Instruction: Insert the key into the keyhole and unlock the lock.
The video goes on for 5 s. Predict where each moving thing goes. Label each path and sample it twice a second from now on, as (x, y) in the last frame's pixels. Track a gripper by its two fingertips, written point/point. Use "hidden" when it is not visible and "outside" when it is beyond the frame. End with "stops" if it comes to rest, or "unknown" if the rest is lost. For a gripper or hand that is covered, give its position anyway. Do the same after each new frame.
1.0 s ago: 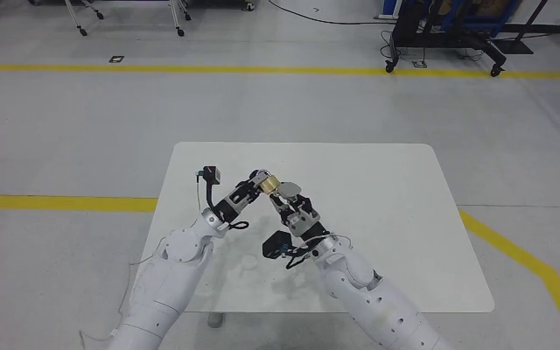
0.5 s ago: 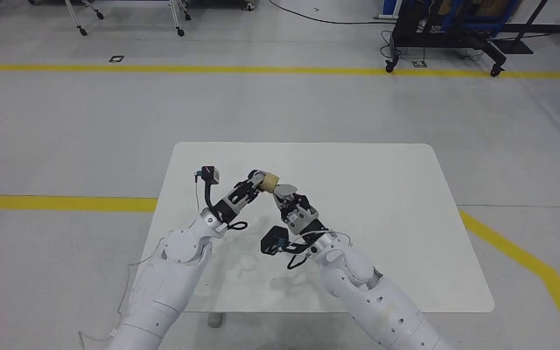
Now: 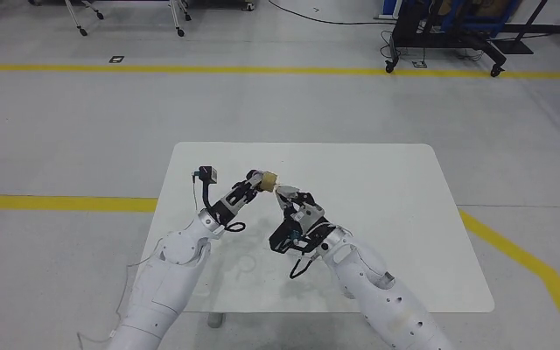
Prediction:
brass padlock: (265, 180) (263, 185) (262, 185) (270, 187) (281, 191) (291, 194) (292, 196) (291, 197) (277, 196) (285, 226) (290, 227)
small silver key: (277, 185) (272, 195) (269, 197) (277, 199) (287, 202) (297, 205) (299, 206) (300, 206) (280, 209) (286, 238) (292, 239)
robot's left gripper: (263, 171)/(263, 171) (264, 172)/(264, 172) (263, 171)/(263, 171) (278, 174)/(278, 174) (293, 178)/(293, 178) (293, 182)/(293, 182) (294, 184)/(294, 184) (290, 183)/(290, 182) (281, 179)/(281, 179) (290, 215)/(291, 214) (280, 213)/(298, 206)
robot's right gripper: (277, 188)/(279, 185) (270, 195)/(292, 169) (266, 201)/(308, 159) (286, 243)/(318, 199) (288, 225)/(302, 205) (292, 217)/(299, 205) (297, 208)/(298, 206) (300, 205)/(301, 204) (291, 227)/(314, 196) (334, 208)/(381, 172) (334, 208)/(381, 172)

